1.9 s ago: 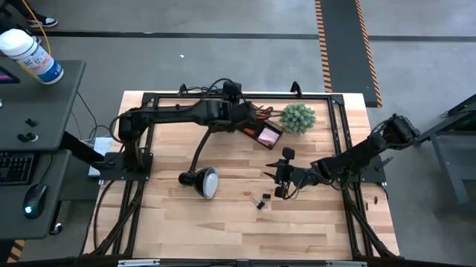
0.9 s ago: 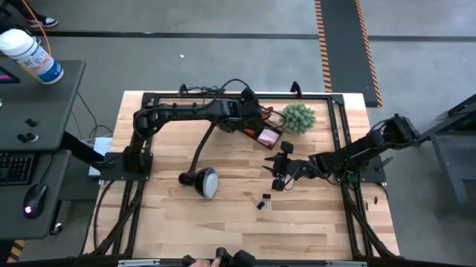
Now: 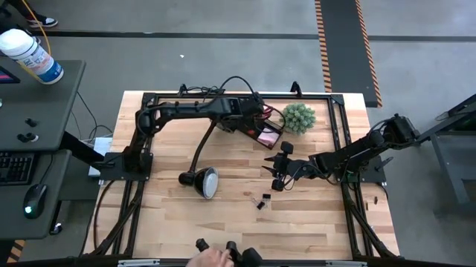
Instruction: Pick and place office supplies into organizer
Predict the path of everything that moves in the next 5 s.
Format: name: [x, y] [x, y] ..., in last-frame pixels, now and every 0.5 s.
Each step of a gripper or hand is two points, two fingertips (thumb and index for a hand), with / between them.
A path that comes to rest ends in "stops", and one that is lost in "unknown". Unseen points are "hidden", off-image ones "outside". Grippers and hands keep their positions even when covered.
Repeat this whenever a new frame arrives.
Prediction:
human hand: [231, 262]/[228, 251] [234, 256]/[230, 244] [237, 257]/[236, 244] [231, 253]/[219, 254] outside outside outside outside outside outside outside
robot's left gripper: [245, 105]/[245, 105] [246, 105]/[246, 105] [249, 102]/[246, 103] [246, 94]/[241, 97] [241, 89]/[239, 94] [239, 126]/[241, 133] [234, 162]/[236, 169] [224, 186]/[226, 194] [218, 193]/[220, 201] stops
robot's right gripper: [262, 166]/[263, 160] [261, 166]/[263, 160] [261, 166]/[263, 160] [262, 166]/[263, 160] [262, 166]/[263, 160] [263, 174]/[264, 168] [271, 198]/[268, 192] [273, 207]/[268, 203] [273, 205]/[268, 204] [272, 202]/[266, 201] [265, 202]/[260, 200]

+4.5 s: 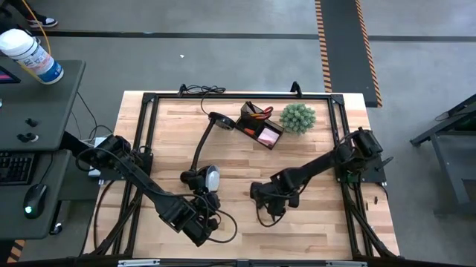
robot's right gripper: [272, 202]/[266, 201] [265, 202]/[260, 200] [265, 200]/[259, 199] [265, 200]/[264, 200] [264, 197]/[264, 197] [255, 180]/[255, 180] [246, 143]/[246, 143] [241, 127]/[241, 127] [245, 122]/[245, 122] stops

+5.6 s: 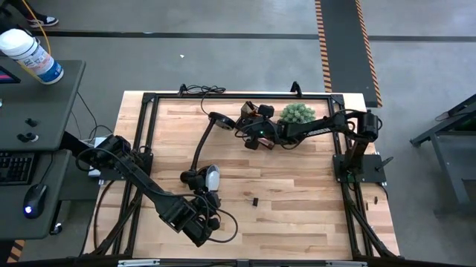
robot's right gripper: [248, 122]/[248, 122] [247, 125]/[248, 121] [245, 130]/[246, 126] [241, 141]/[241, 136] [249, 178]/[249, 173] [251, 191]/[251, 186] [249, 199]/[250, 194] [250, 201]/[251, 197] [251, 191]/[251, 191] [248, 146]/[248, 146] [247, 125]/[247, 125]

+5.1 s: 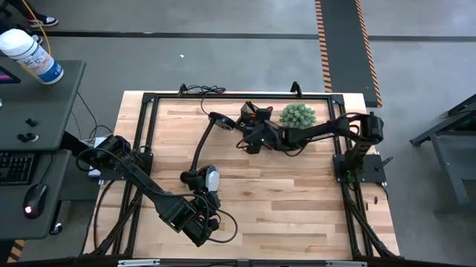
robot's left gripper: [217, 192]/[219, 200] [217, 193]/[219, 200] [217, 193]/[219, 200] [217, 193]/[219, 200] [216, 188]/[218, 195] [222, 179]/[223, 183] [222, 176]/[222, 176] [212, 163]/[212, 163] [202, 159]/[202, 159] [195, 157]/[195, 157] [189, 155]/[189, 155]
robot's right gripper: [245, 125]/[245, 125] [244, 125]/[244, 125] [247, 122]/[247, 122] [248, 125]/[248, 121] [250, 131]/[250, 131] [257, 144]/[257, 144] [257, 153]/[257, 153] [255, 163]/[255, 163] [254, 164]/[254, 164] [254, 164]/[254, 164] [260, 164]/[260, 164]

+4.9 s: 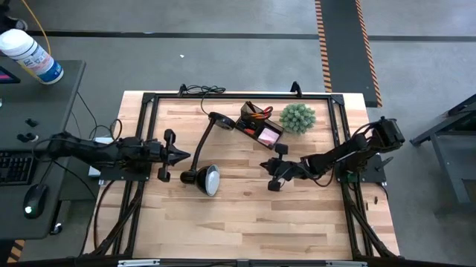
robot's right gripper: [259, 164]/[259, 164] [260, 162]/[260, 162] [268, 160]/[268, 160] [278, 156]/[278, 156] [286, 158]/[286, 158] [291, 167]/[291, 167] [294, 165]/[294, 165] [298, 158]/[298, 158] stops

